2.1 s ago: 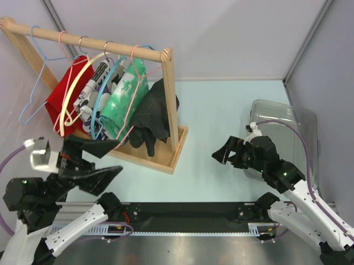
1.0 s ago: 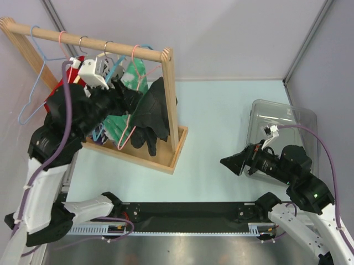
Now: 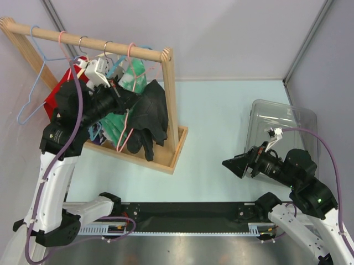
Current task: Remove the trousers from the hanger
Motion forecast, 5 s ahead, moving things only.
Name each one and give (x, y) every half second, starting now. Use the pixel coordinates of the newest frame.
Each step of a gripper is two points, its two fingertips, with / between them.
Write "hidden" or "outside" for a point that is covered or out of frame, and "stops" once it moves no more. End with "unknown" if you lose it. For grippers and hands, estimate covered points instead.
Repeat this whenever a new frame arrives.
black trousers: (148, 118) (139, 124) (133, 162) (147, 186) (174, 144) (225, 145) (222, 125) (225, 121) (229, 121) (236, 117) (234, 110)
pink wire hanger: (136, 97) (122, 103) (115, 142) (136, 166) (182, 129) (222, 118) (230, 103) (233, 101) (235, 102) stops
robot's left gripper: (140, 95)/(140, 95) (129, 98)/(129, 98) (113, 148)/(113, 148) (134, 165)/(134, 165) (187, 131)/(187, 131) (228, 113)/(228, 113) (238, 99)/(238, 99) (240, 96)/(240, 96) (243, 97)/(243, 97) (246, 98)/(246, 98) (247, 99)/(247, 99)
robot's right gripper: (223, 161)/(234, 157) (217, 162)/(228, 155) (209, 165)/(221, 158) (212, 164)/(226, 157) (221, 158)/(237, 154) (232, 152)/(249, 145) (229, 147)/(247, 136) (232, 132)/(250, 125) (233, 127)/(252, 120) (236, 117)/(254, 112) (232, 110)/(253, 106)

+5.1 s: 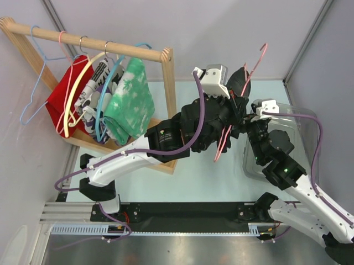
black trousers: (233, 109) (241, 108) (249, 116) (259, 119) (273, 115) (286, 116) (290, 129) (293, 146) (272, 151) (269, 143) (269, 142)
pink wire hanger: (237, 103) (242, 102) (246, 107) (244, 114) (239, 119) (231, 122) (216, 126) (187, 133) (153, 145) (132, 155) (123, 155)
robot's left gripper: (247, 99)/(247, 99) (251, 99)/(251, 99) (252, 104)/(252, 104) (245, 110)/(245, 110) (236, 115)/(236, 115) (229, 120)/(229, 120) (217, 123)/(217, 123) (179, 134)/(179, 134) (143, 148)/(143, 148) (127, 154)/(127, 154) (120, 154)/(120, 154)
robot's right gripper: (234, 106)/(252, 104) (247, 101)/(249, 101) (259, 106)/(261, 106) (266, 113)/(267, 113) (289, 106)/(291, 106) (316, 99)/(318, 100) (303, 113)/(305, 114) (313, 128)/(315, 128) (289, 136)/(291, 137) (267, 116)/(284, 121) (250, 121)/(270, 124)

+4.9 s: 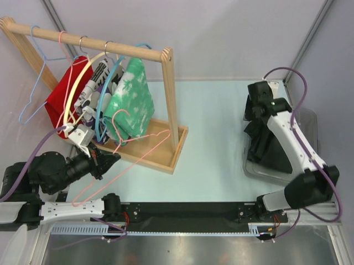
pink wire hanger: (121, 158) (128, 146) (133, 111) (147, 99) (154, 97) (159, 105) (167, 96) (164, 100) (165, 100) (163, 101) (162, 101)
robot's left gripper: (120, 155)/(120, 155) (129, 140)/(129, 140) (134, 105)/(134, 105) (155, 95)/(155, 95) (153, 92)/(153, 92) (161, 102)/(161, 102) (139, 106)/(157, 112) (113, 76)/(134, 79) (110, 73)/(123, 74) (124, 84)/(128, 84) (120, 81)/(126, 81)
robot's right gripper: (253, 118)/(273, 122) (238, 129)/(258, 132) (235, 132)/(254, 133) (237, 133)/(256, 133) (237, 133)/(256, 134) (237, 134)/(256, 135) (236, 135)/(255, 135) stops

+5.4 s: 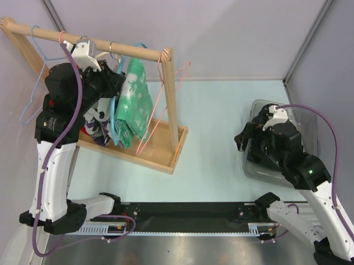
green tie-dye trousers: (133, 103) (132, 104) (130, 106) (133, 141) (135, 163) (137, 178) (144, 197) (166, 176) (194, 145) (214, 126) (231, 111)
blue plastic hanger: (124, 89) (121, 90) (117, 91) (122, 128) (124, 156) (127, 173) (139, 189) (162, 163) (190, 129) (214, 115) (234, 105)
robot's left gripper: (121, 78)/(124, 77) (123, 78)/(124, 78) (114, 78)/(115, 78) (109, 122)/(110, 122) (130, 148)/(130, 148) (122, 165)/(122, 165) (133, 188)/(133, 189) (147, 162)/(147, 163) (195, 119)/(195, 120) (225, 99)/(225, 99) (242, 88)/(243, 88)
robot's right gripper: (236, 137)/(255, 138) (236, 137)/(255, 138) (235, 138)/(254, 138) (234, 138)/(252, 138) (234, 138)/(253, 138) (233, 138)/(252, 138) (235, 138)/(254, 137) (235, 138)/(255, 137) (243, 137)/(263, 136) (233, 140)/(250, 132) (228, 141)/(244, 130)

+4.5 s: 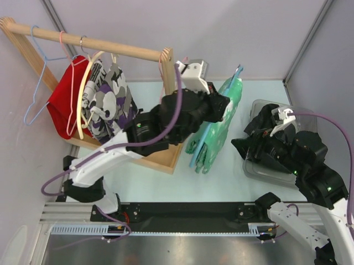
green tie-dye trousers: (216, 124) (231, 110) (225, 108) (225, 108) (225, 109) (223, 108) (226, 107) (229, 107) (230, 111) (252, 106) (301, 106)
blue plastic hanger: (216, 114) (235, 105) (234, 99) (232, 100) (230, 102) (230, 100) (230, 99) (230, 100) (228, 104) (223, 116) (213, 124)
robot's left gripper: (226, 98)/(227, 99) (242, 88)/(243, 87) (241, 83)/(242, 83) (237, 82)/(238, 82) (237, 84)/(238, 83) (236, 83)/(237, 83) (238, 83)/(239, 83) (236, 83)/(237, 83) (232, 88)/(233, 88) (230, 103)/(231, 103) (222, 112)/(223, 112)
robot's right gripper: (232, 139)/(249, 132) (228, 141)/(244, 130) (223, 140)/(239, 129) (212, 137)/(229, 126) (213, 136)/(230, 126) (213, 137)/(229, 126) (222, 129)/(230, 126) (227, 126)/(227, 125) (237, 122)/(238, 122) (259, 114)/(260, 114) (313, 103)/(314, 103)

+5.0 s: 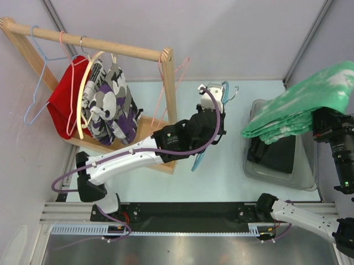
pink wire hanger: (164, 100) (165, 99) (165, 99) (165, 100) (146, 87) (129, 87) (128, 88) (131, 86) (128, 88) (127, 90) (128, 91)
green tie-dye trousers: (303, 106) (310, 125) (275, 125) (255, 120) (258, 122) (275, 127) (287, 135) (293, 140) (300, 133) (289, 147) (273, 146)
blue plastic hanger: (213, 125) (208, 137) (182, 134) (138, 132) (101, 134) (103, 139) (123, 136) (136, 127) (137, 116) (137, 113) (135, 109)
robot's left gripper: (222, 113)/(223, 114) (218, 128)/(219, 129) (178, 130)/(178, 131) (122, 134)/(122, 134) (91, 134)/(92, 135) (103, 130)/(103, 131) (119, 127)/(119, 127) (149, 112)/(150, 112) (143, 101)/(144, 101) (142, 97)/(143, 97) (140, 92)/(140, 92)
robot's right gripper: (317, 103)/(318, 103) (323, 119)/(324, 119) (276, 122)/(277, 122) (254, 111)/(256, 111) (268, 115)/(269, 116) (293, 112)/(295, 113) (302, 123)/(303, 124) (298, 130)/(299, 131) (317, 130)/(319, 131) (304, 140)/(305, 140) (278, 125)/(296, 131)

